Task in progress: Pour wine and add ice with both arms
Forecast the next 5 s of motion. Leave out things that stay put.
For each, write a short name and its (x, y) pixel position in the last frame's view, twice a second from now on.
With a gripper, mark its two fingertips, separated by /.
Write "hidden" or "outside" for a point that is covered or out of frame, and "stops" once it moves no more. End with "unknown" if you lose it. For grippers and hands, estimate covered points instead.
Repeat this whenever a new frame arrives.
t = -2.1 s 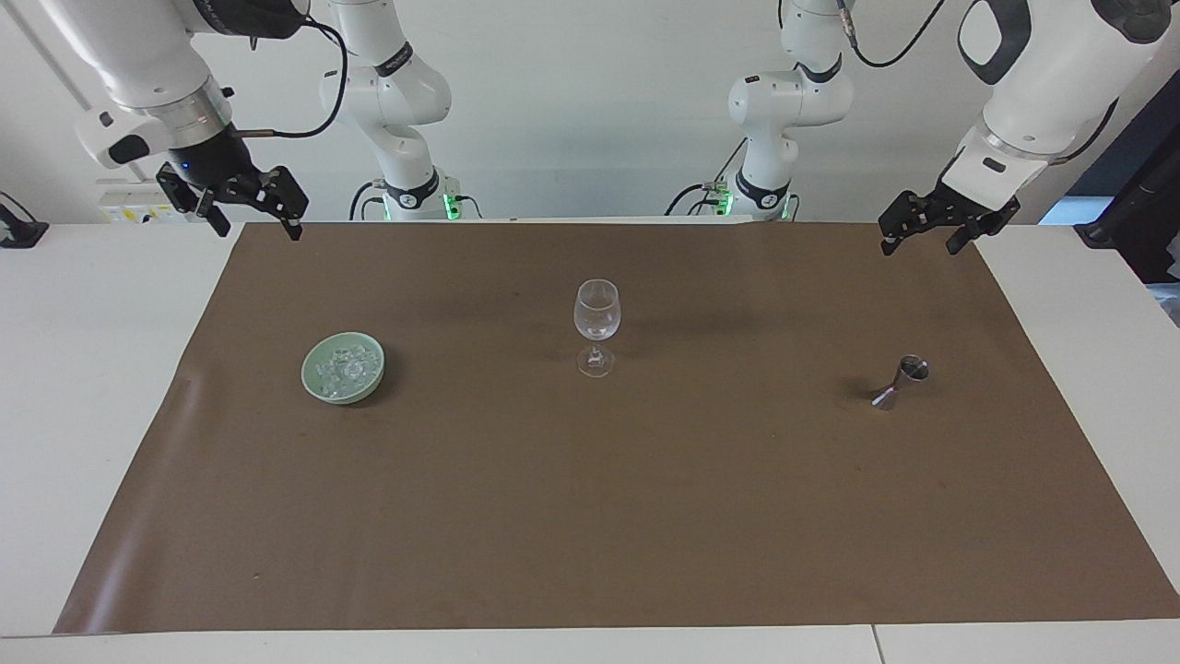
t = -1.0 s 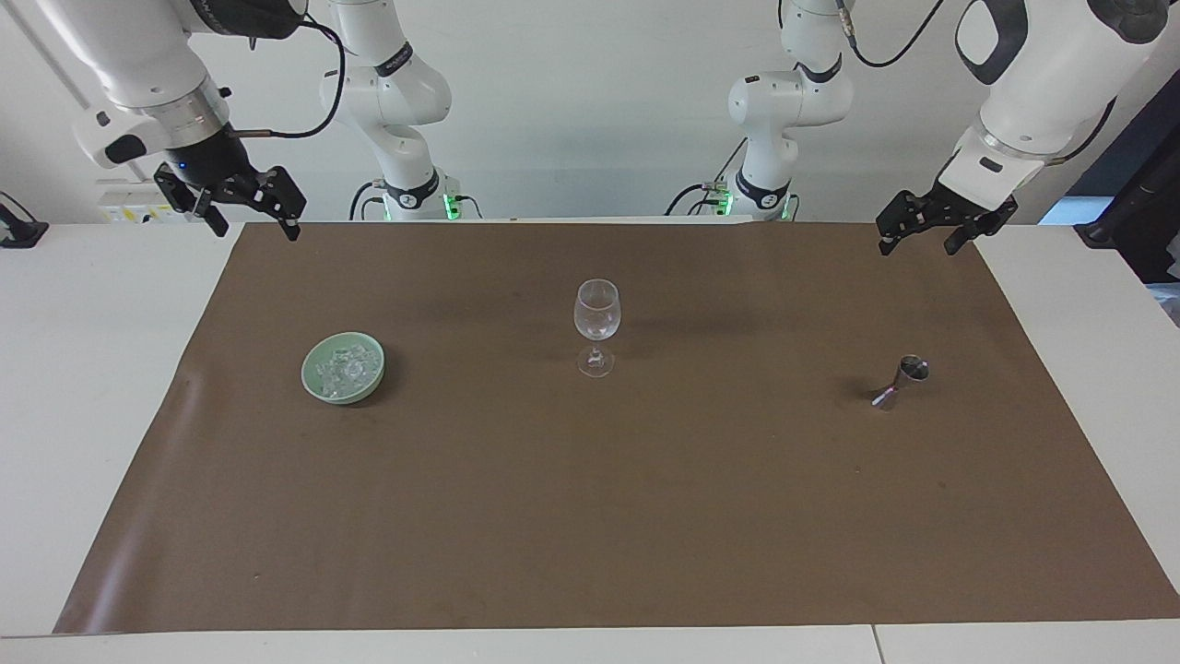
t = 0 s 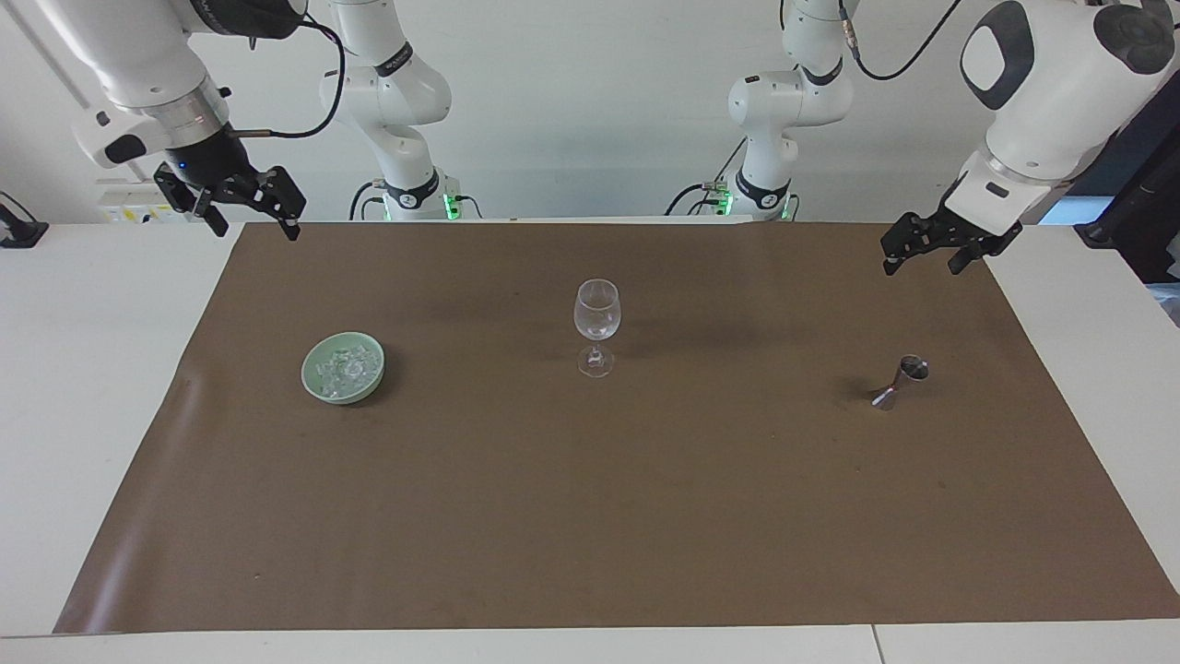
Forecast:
robot's left gripper: (892, 269)/(952, 267) (936, 315)/(985, 303) (958, 356)/(974, 323) (985, 410)/(977, 362) (995, 424)/(971, 377) (961, 392)/(933, 348) (943, 389)/(908, 350) (918, 389)/(878, 354) (918, 400)/(875, 366) (912, 404)/(871, 372) (903, 398)/(884, 384)

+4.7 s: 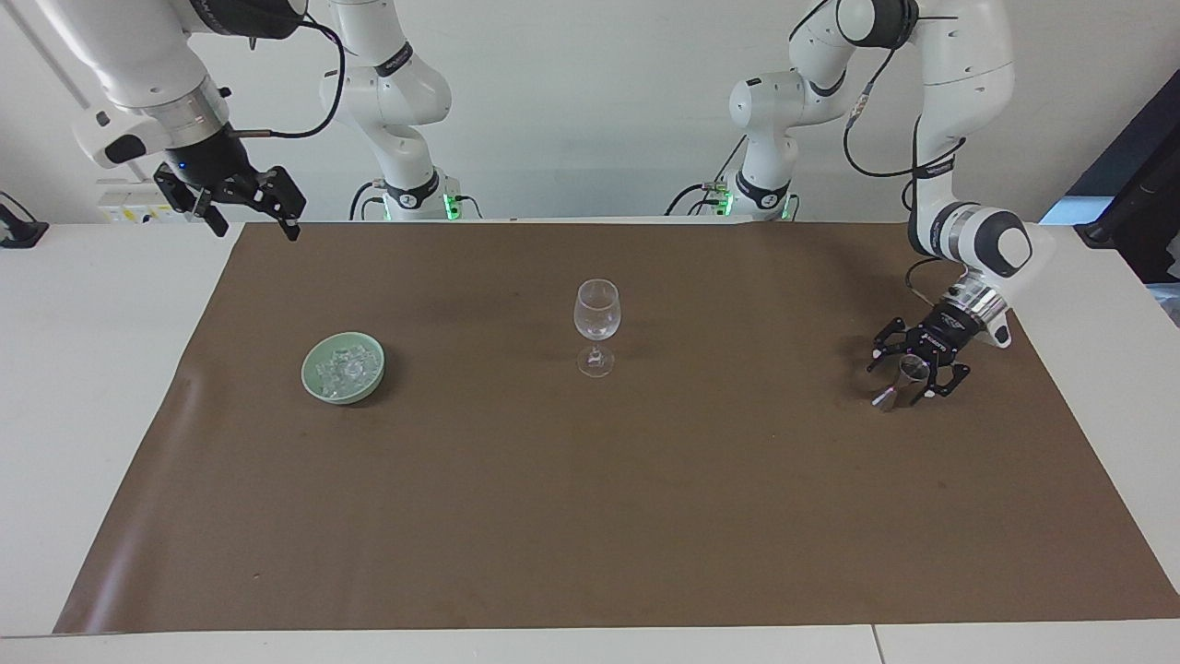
metal jigger: (900, 382) (909, 371) (916, 360) (851, 314) (758, 286) (691, 276) (655, 282) (638, 287) (638, 285) (647, 282) (647, 277)
robot's left gripper: (913, 404)/(872, 373) (900, 394)/(890, 387) (920, 373)/(908, 366) (854, 332)/(844, 322) (755, 298)/(749, 287) (688, 295)/(683, 285) (662, 295)/(658, 285) (638, 307)/(635, 298) (640, 297)/(639, 289) (650, 296)/(650, 288) (652, 289)/(653, 282)

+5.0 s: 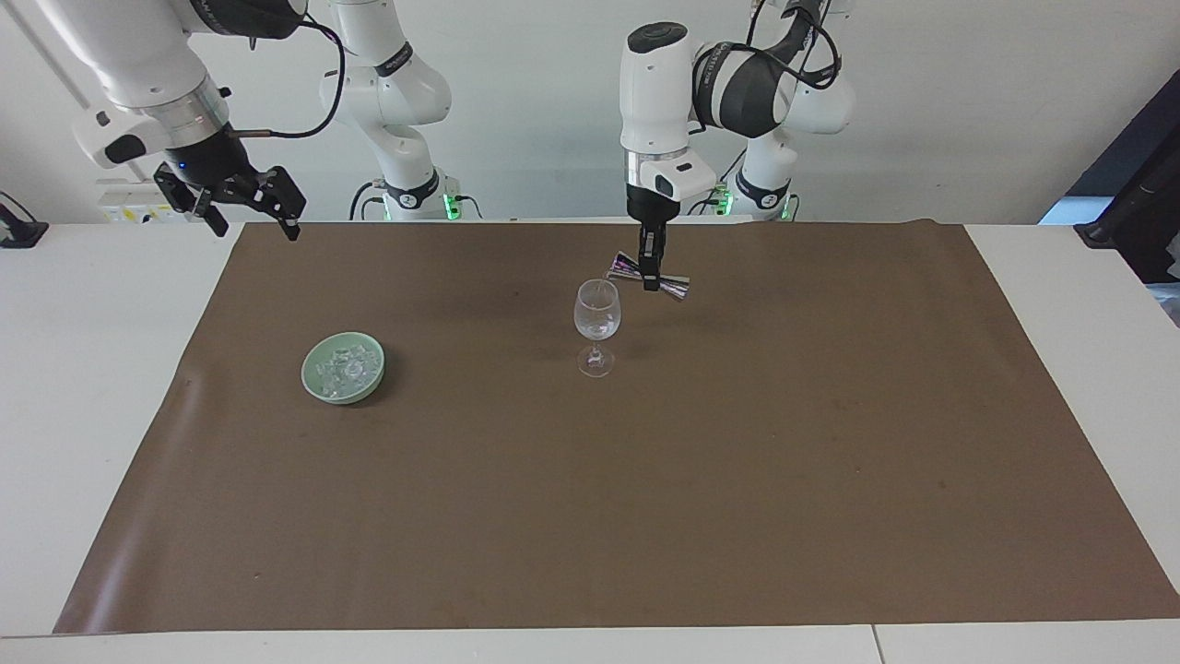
metal jigger: (647, 277) (647, 281) (643, 283) (642, 284) (657, 295) (707, 319) (784, 341) (837, 351) (861, 365) (875, 375) (881, 378)
robot's left gripper: (652, 289)/(653, 282) (651, 294)/(653, 287) (647, 298)/(649, 291) (643, 294)/(646, 287) (656, 303)/(655, 294) (701, 337)/(696, 327) (787, 360)/(781, 350) (851, 366)/(843, 356) (865, 386)/(856, 376) (873, 397)/(864, 387) (879, 394)/(870, 385)
robot's right gripper: (225, 232)/(292, 236) (225, 232)/(292, 236) (226, 232)/(293, 236) (244, 254)/(310, 254) (285, 312)/(345, 305) (304, 352)/(359, 339) (313, 374)/(362, 358) (331, 376)/(364, 359) stops

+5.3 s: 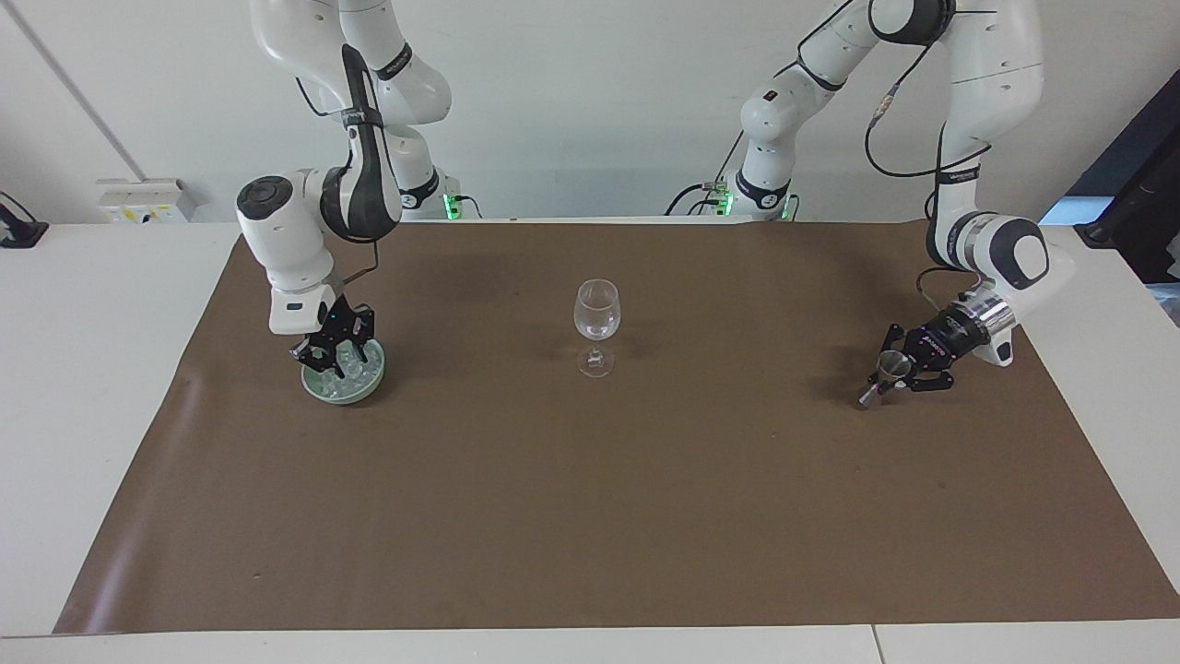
clear ice cube: (356, 369) (356, 369) (356, 369) (356, 369) (355, 368) (361, 347) (401, 307) (501, 276) (579, 274) (599, 287) (596, 303)
robot's left gripper: (882, 392)/(874, 383) (879, 388)/(870, 379) (884, 392)/(865, 372) (903, 393)/(870, 355) (937, 386)/(913, 348) (972, 377)/(962, 339) (918, 352)/(934, 319) (898, 315)/(938, 295) (916, 275)/(971, 267) (895, 257)/(955, 257) (892, 258)/(951, 259)
robot's right gripper: (341, 377)/(362, 362) (342, 376)/(361, 364) (344, 375)/(362, 363) (346, 374)/(360, 364) (347, 374)/(362, 364) (332, 357)/(348, 346) (384, 310)/(404, 301) (504, 266)/(525, 261) (578, 278)/(598, 274) (590, 288)/(609, 284) (584, 289)/(603, 286)

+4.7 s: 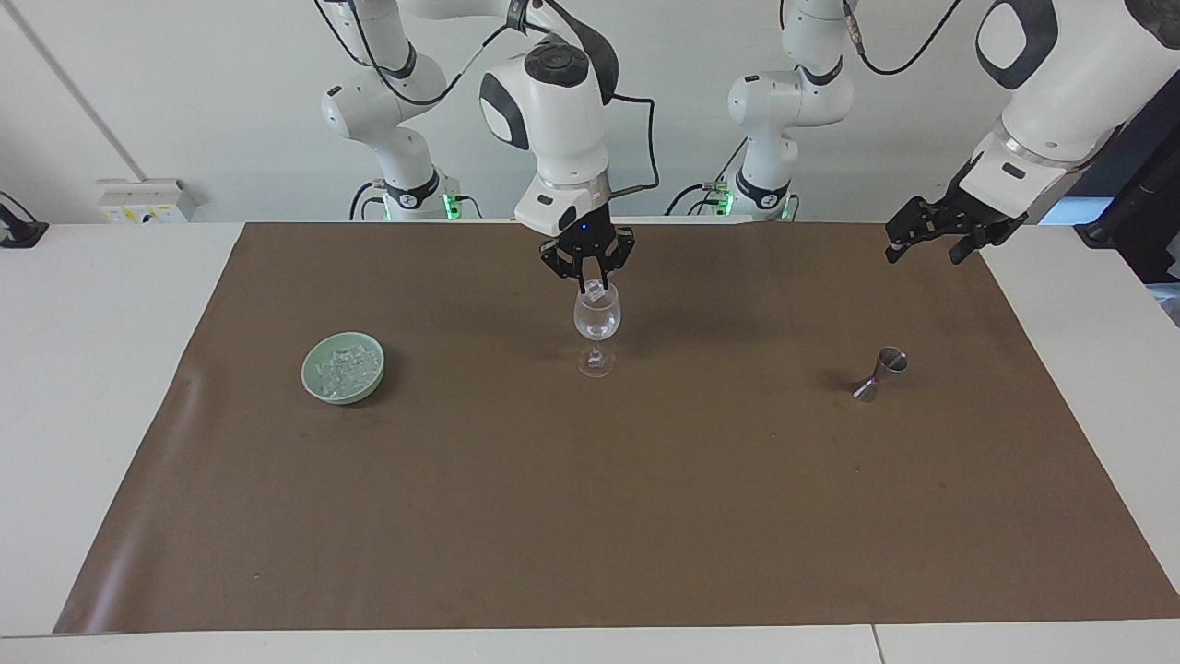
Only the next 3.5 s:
clear ice cube: (596, 291) (597, 315) stops
robot's right gripper: (585, 291)/(604, 287) (584, 288)/(604, 285) (586, 283)/(614, 278) (477, 283)/(529, 283) (297, 244)/(362, 248) (223, 227)/(286, 230) (219, 220)/(283, 223) (216, 219)/(280, 222)

